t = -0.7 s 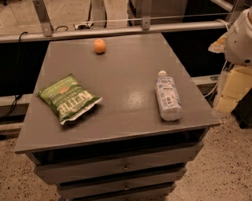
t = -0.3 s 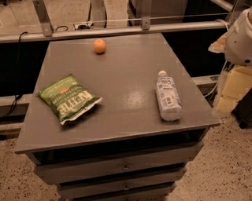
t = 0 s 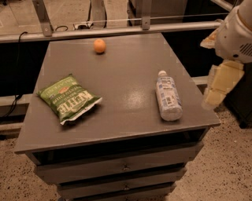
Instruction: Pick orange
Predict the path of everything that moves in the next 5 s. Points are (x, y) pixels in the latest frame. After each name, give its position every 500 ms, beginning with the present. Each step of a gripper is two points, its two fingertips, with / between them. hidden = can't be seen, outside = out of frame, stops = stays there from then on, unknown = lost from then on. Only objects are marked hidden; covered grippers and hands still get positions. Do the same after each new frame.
robot gripper: (207, 107)/(201, 45) (168, 85)/(167, 32) (145, 70)/(147, 22) (135, 62)/(139, 17) (126, 57)/(135, 18) (113, 53)/(129, 21) (103, 53)/(122, 26) (99, 54)/(118, 30) (95, 55)/(114, 32) (92, 54)/(111, 32) (91, 54)/(109, 33)

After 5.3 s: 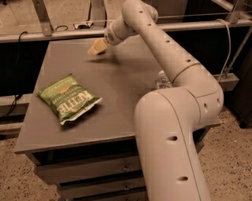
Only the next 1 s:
robot gripper: (90, 54)/(107, 34) (92, 51)/(105, 37) (94, 47)/(102, 39)

